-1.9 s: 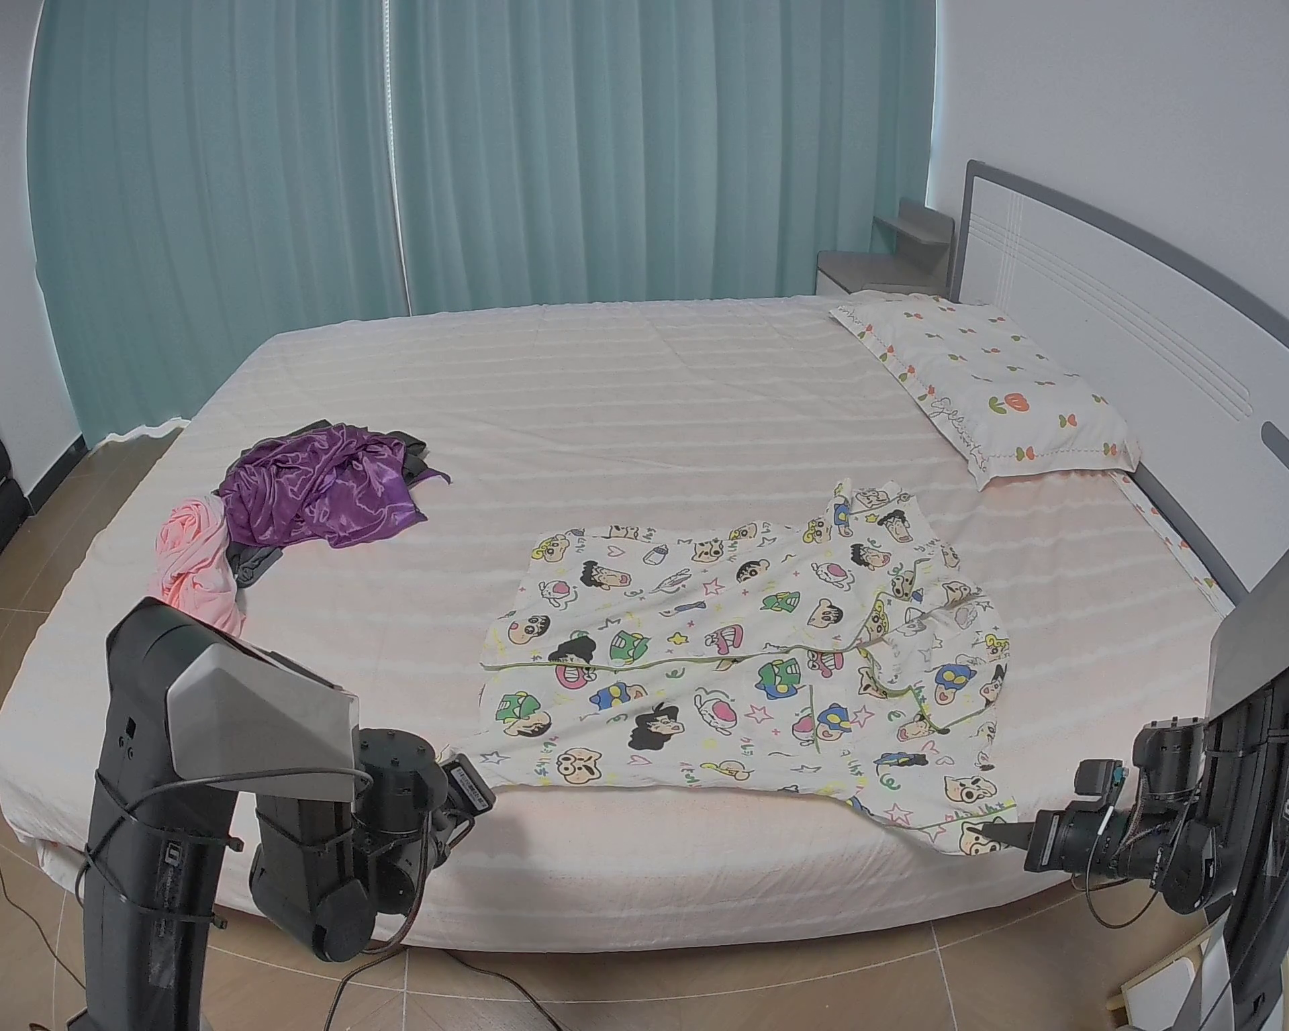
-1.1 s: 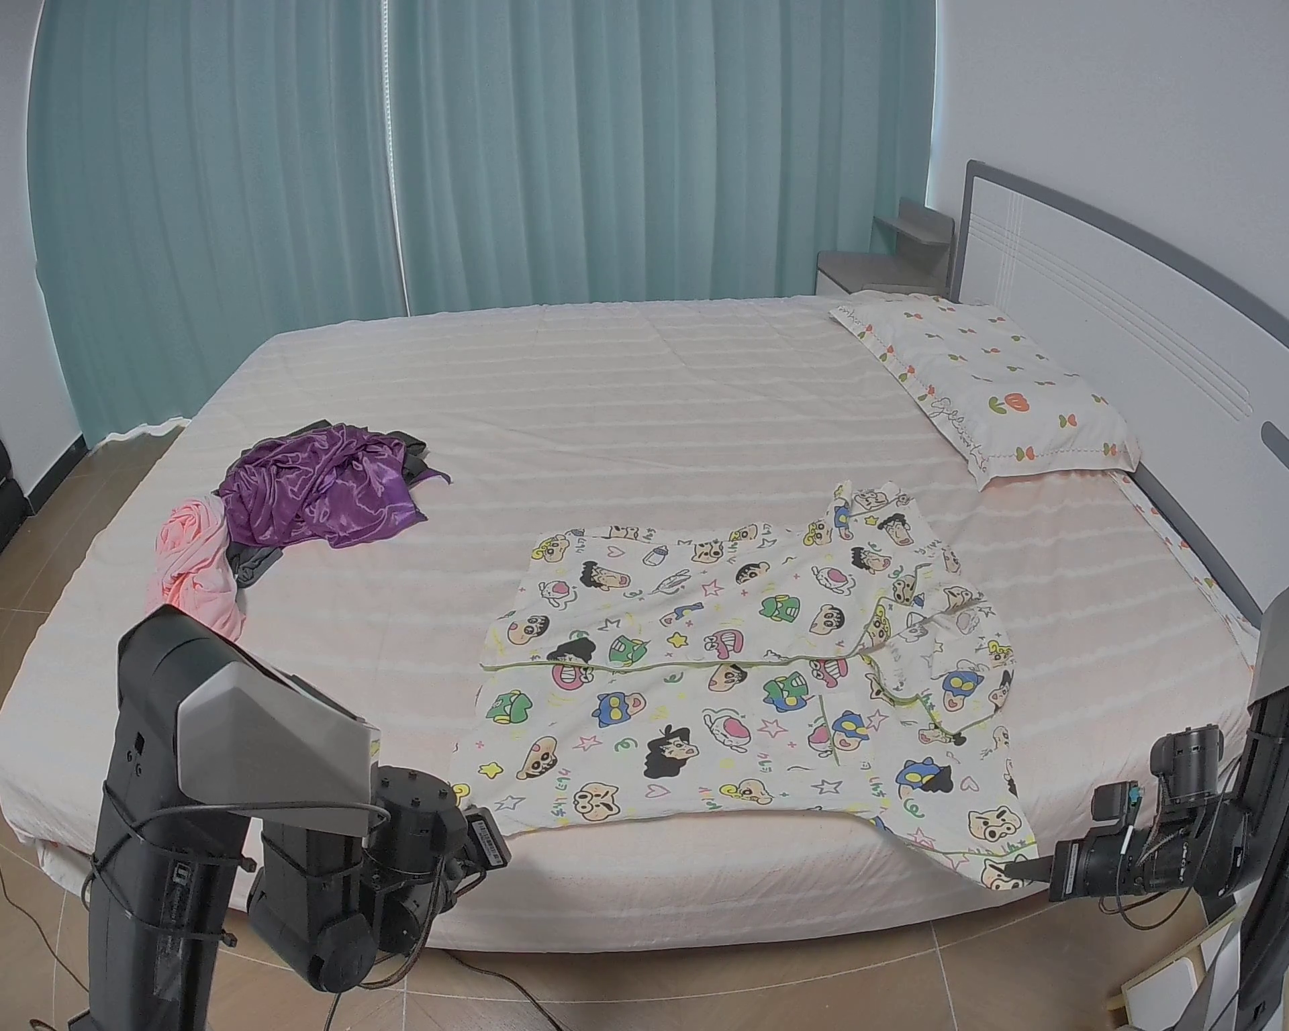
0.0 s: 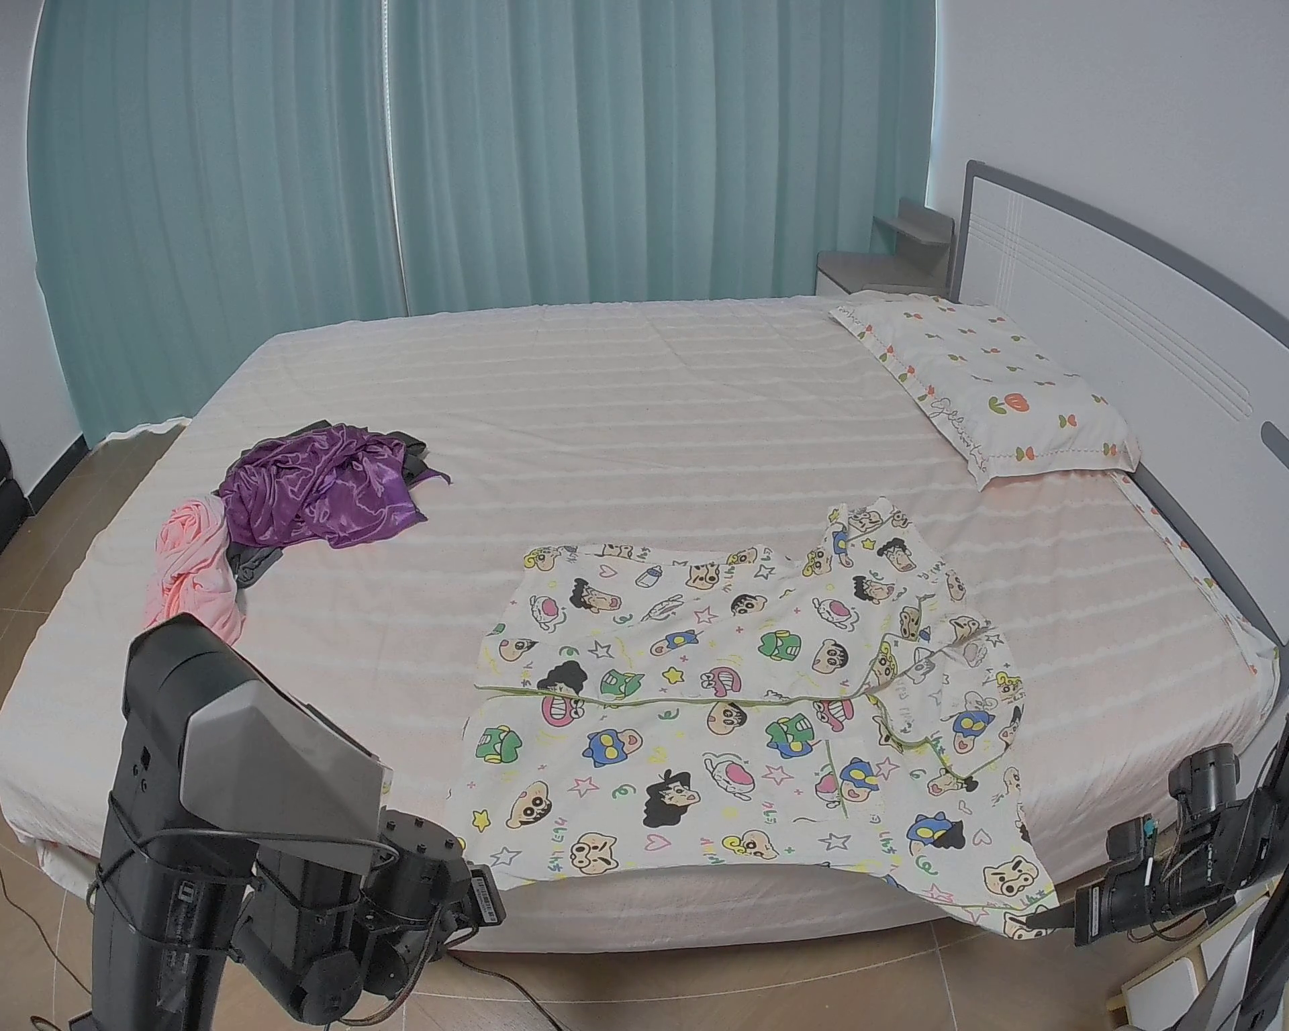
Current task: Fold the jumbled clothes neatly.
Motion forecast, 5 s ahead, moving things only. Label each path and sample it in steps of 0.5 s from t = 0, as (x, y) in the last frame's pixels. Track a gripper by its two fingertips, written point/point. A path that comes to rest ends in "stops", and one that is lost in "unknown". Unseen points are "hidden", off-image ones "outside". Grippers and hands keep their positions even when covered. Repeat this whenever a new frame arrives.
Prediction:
white cartoon-print pajama shirt: (749, 715) (749, 711) (751, 705) (754, 690) (755, 677) (753, 667) (753, 660) stops
robot's left gripper: (458, 867)/(463, 867) (454, 849)/(459, 849) (484, 830)/(489, 829) (500, 755)/(505, 752) (505, 722)/(510, 720) (495, 692)/(499, 689) (495, 678)/(499, 675) (495, 672)/(498, 669) (499, 659)/(502, 656) (478, 685)/(523, 640) (444, 696)/(503, 630)
robot's right gripper: (1030, 921)/(1032, 920) (1039, 882)/(1042, 882) (1043, 821)/(1045, 820) (1043, 764)/(1045, 764) (1034, 724)/(1037, 724) (1026, 692)/(1028, 692) (1019, 666)/(1021, 667) (1002, 635)/(1005, 636) (987, 611)/(989, 612) (968, 619)/(998, 629) (970, 609)/(1019, 647)

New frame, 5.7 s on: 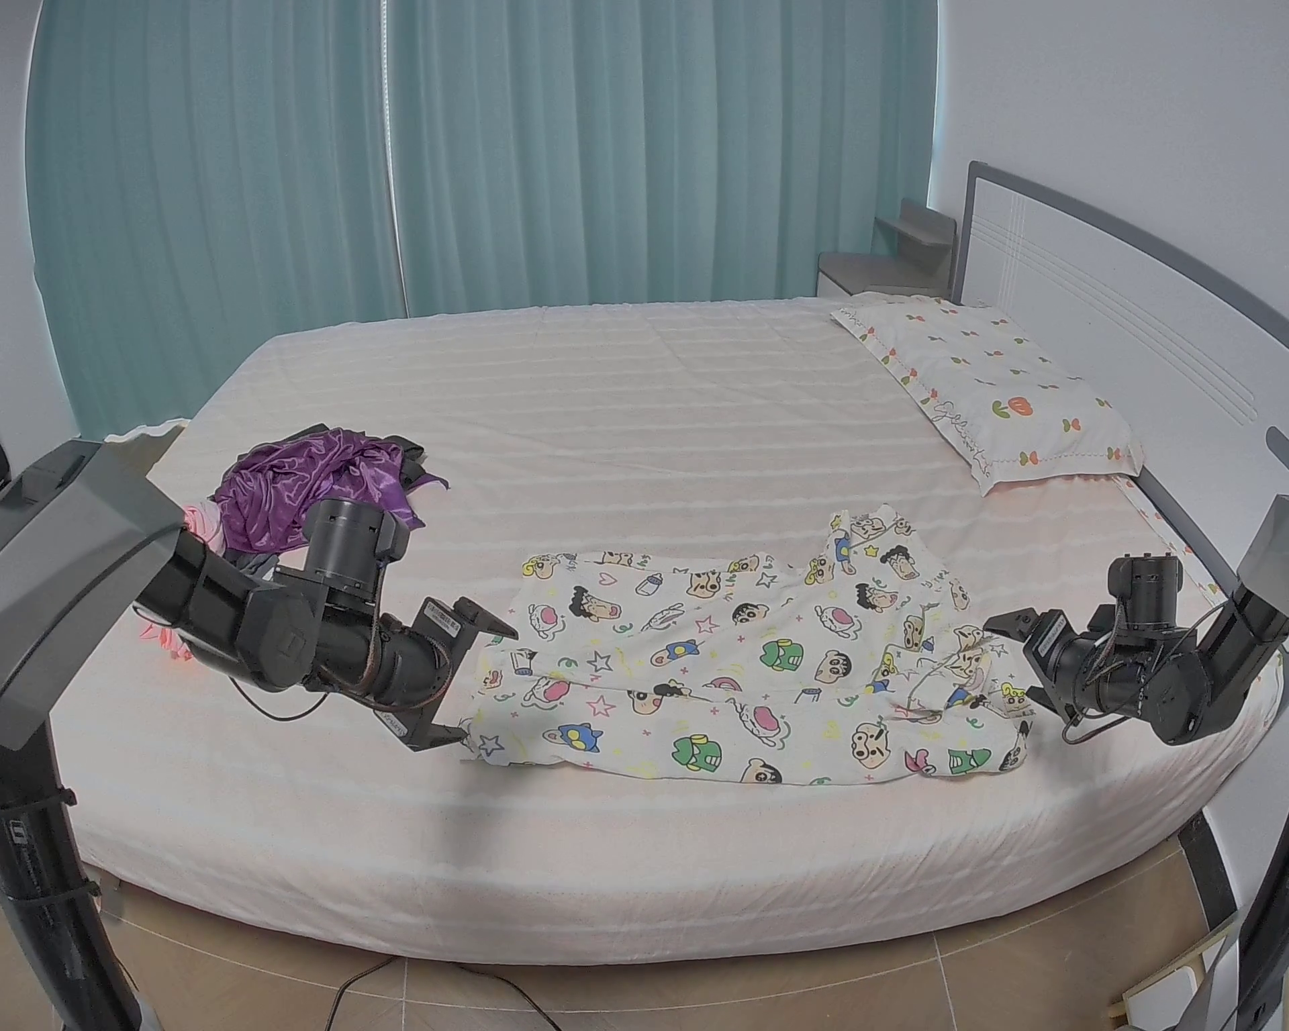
white cartoon-print pajama shirt: (753, 663) (759, 719) (759, 731) stops
robot's left gripper: (468, 735)/(515, 642) (472, 749)/(522, 653) (470, 773)/(516, 674) (469, 779)/(515, 681) (469, 784)/(515, 688) (469, 786)/(516, 690) (469, 789)/(516, 693) (469, 790)/(517, 696) stops
robot's right gripper: (986, 632)/(1027, 695) (969, 635)/(1016, 698) (963, 710)/(1014, 769) (948, 725)/(998, 781) (944, 728)/(994, 782) (968, 759)/(971, 762) (966, 759)/(969, 761) (956, 763)/(959, 765) (957, 789)/(960, 791) (927, 824)/(1002, 840) (943, 787)/(1021, 815)

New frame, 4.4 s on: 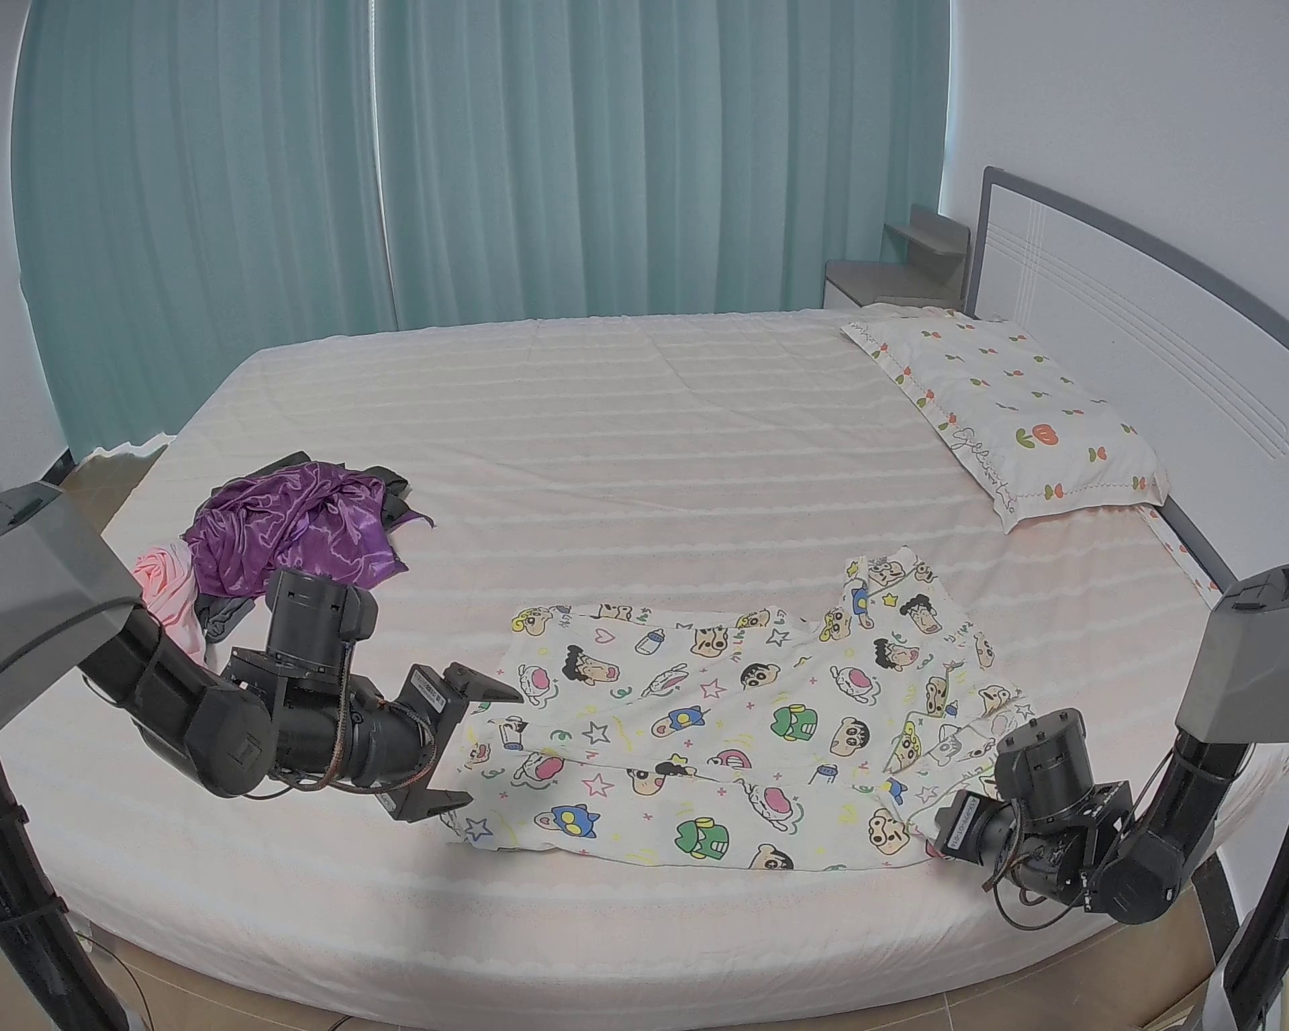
robot's right gripper: (938, 816)/(983, 829) (941, 801)/(1022, 824) (934, 767)/(993, 822) (949, 756)/(1002, 815) (985, 785)/(987, 787) (995, 792)/(998, 793) (967, 836)/(1011, 845) (983, 812)/(1061, 829) (984, 780)/(1050, 808) (1020, 805)/(1023, 806) (1019, 814)/(1030, 818)

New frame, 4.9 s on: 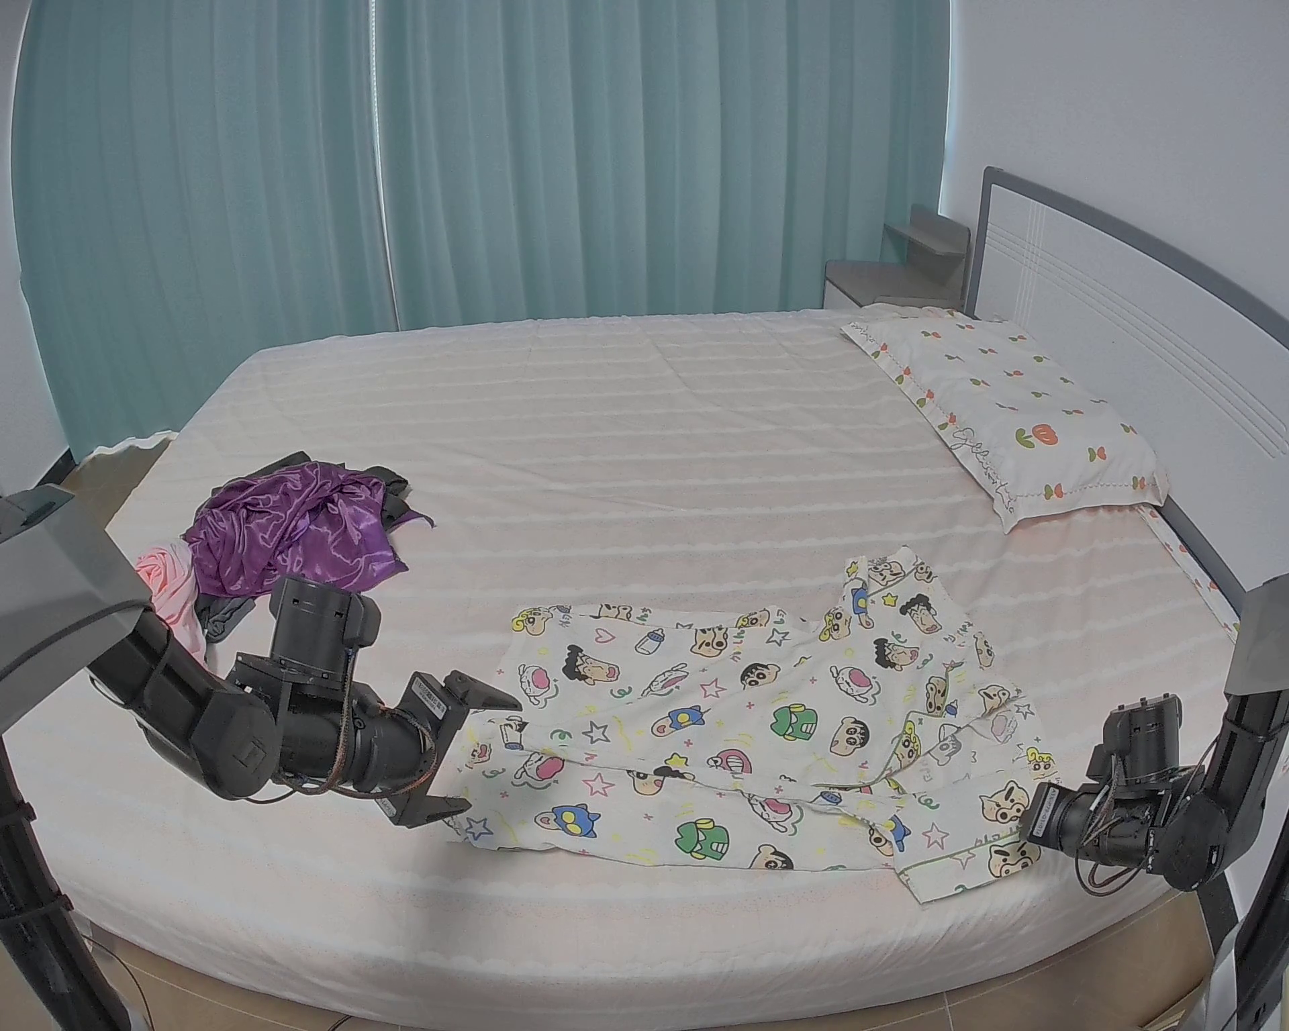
robot's left gripper: (468, 802)/(516, 710) (468, 801)/(516, 709) (469, 803)/(517, 711) (469, 804)/(517, 712) (469, 804)/(517, 712) (462, 802)/(511, 711) (457, 794)/(517, 720) (453, 768)/(529, 737) (471, 777)/(544, 755) (495, 775)/(500, 774) (477, 788)/(481, 787)
robot's right gripper: (1024, 816)/(1027, 817) (1004, 765)/(1067, 791) (996, 772)/(1047, 774) (988, 782)/(1024, 785) (1008, 766)/(1010, 766) (1013, 726)/(1015, 726) stops

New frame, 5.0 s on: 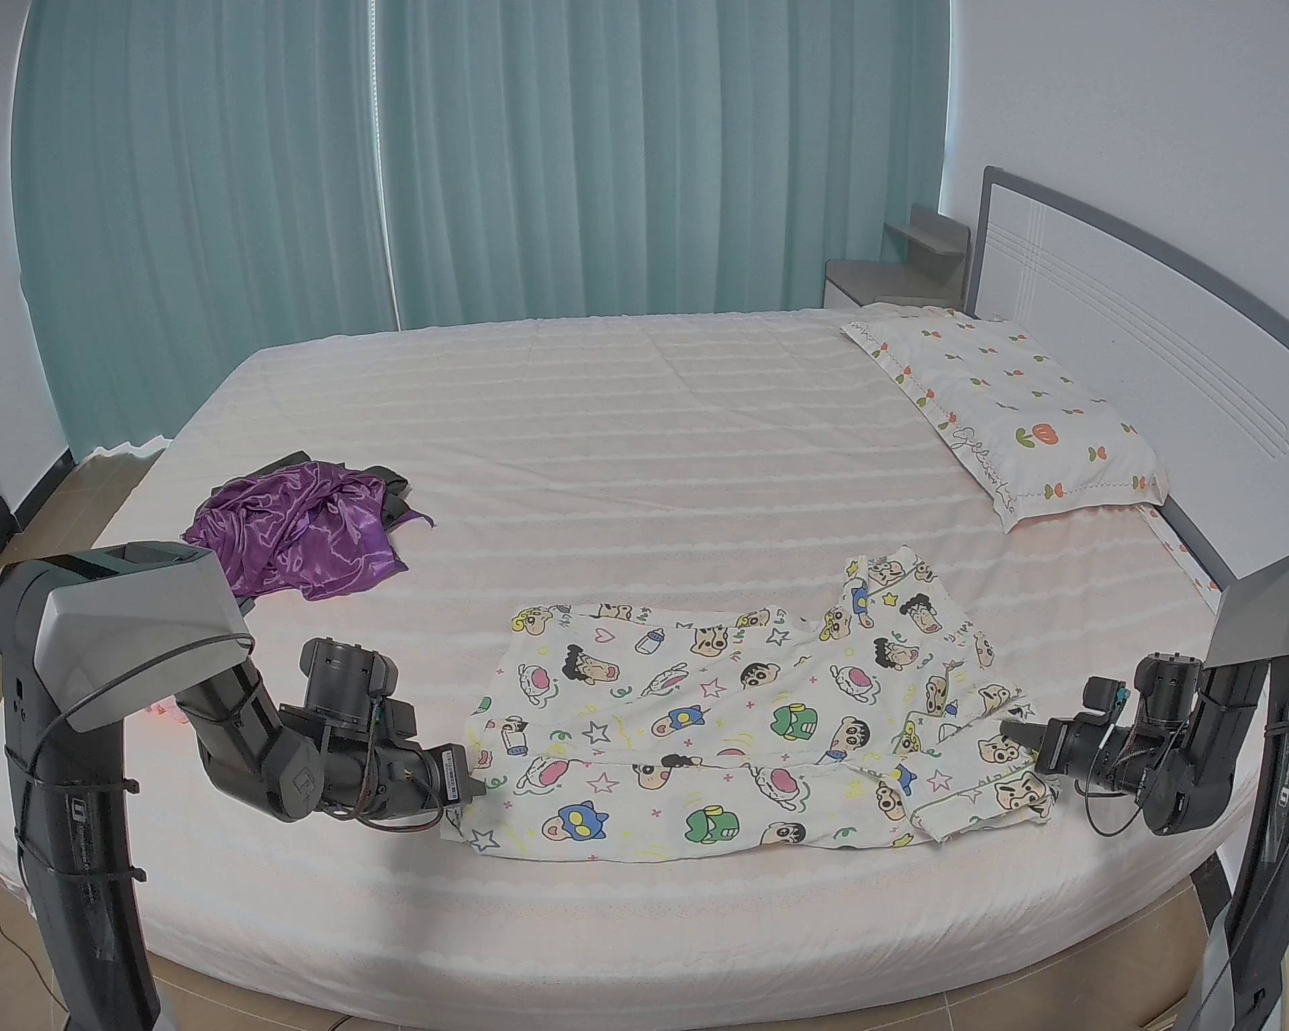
white cartoon-print pajama shirt: (757, 725) (757, 725) (757, 725) (757, 725) (755, 729) (755, 729) (755, 729) (756, 736) (751, 766) (707, 769) (681, 779)
robot's left gripper: (477, 788)/(481, 787) (444, 787)/(515, 770) (454, 789)/(527, 772) (481, 789)/(487, 788) (464, 814)/(468, 814) (449, 801)/(477, 798) (416, 810)/(485, 769) (418, 761)/(458, 685) (419, 768)/(458, 691) (420, 766)/(460, 690) (404, 687)/(458, 631)
robot's right gripper: (1003, 726)/(1005, 726) (1002, 731)/(1004, 731) (1002, 731)/(1004, 731) (1002, 733)/(1003, 733) (1003, 722)/(1005, 722) (991, 724)/(1000, 724) (994, 691)/(1034, 706) (1018, 660)/(1053, 684) stops

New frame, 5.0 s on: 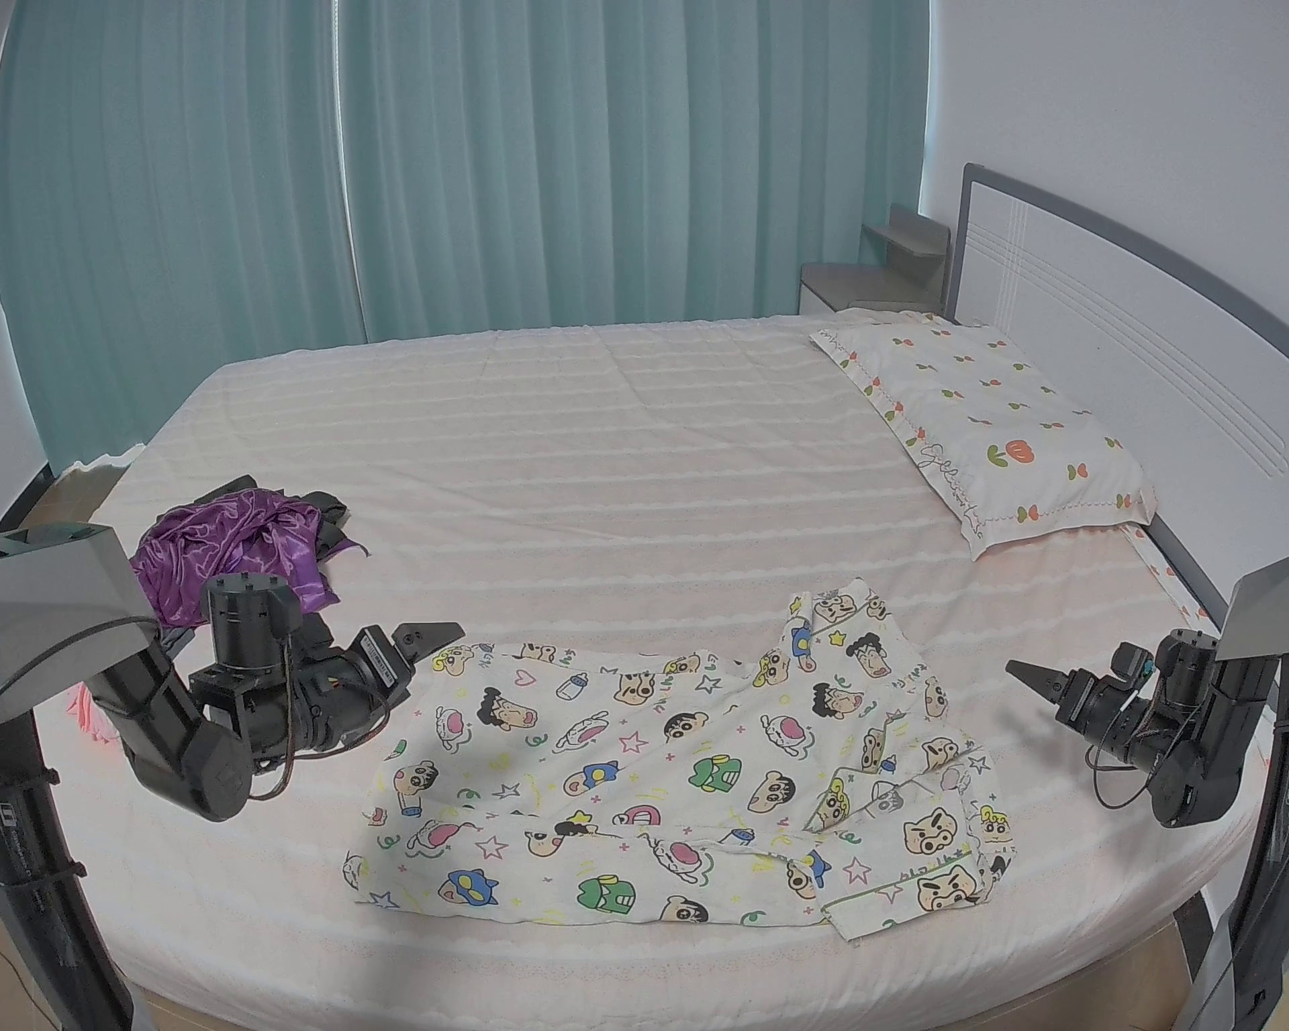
robot's left gripper: (404, 687)/(458, 631) (407, 648)/(474, 617) (440, 675)/(505, 654) (454, 654)/(457, 652) (437, 646)/(440, 644) (437, 646)/(440, 644) (439, 646)/(442, 644) (437, 645)/(441, 643) (426, 634)/(429, 632) stops
robot's right gripper: (1011, 665)/(1047, 690) (1003, 671)/(1040, 694) (999, 675)/(1036, 699) (985, 650)/(1029, 675) (934, 590)/(984, 619) (868, 614)/(922, 640) (849, 628)/(905, 649) (881, 644)/(885, 645) (883, 631)/(886, 632) (886, 635)/(889, 636) (842, 627)/(894, 647)

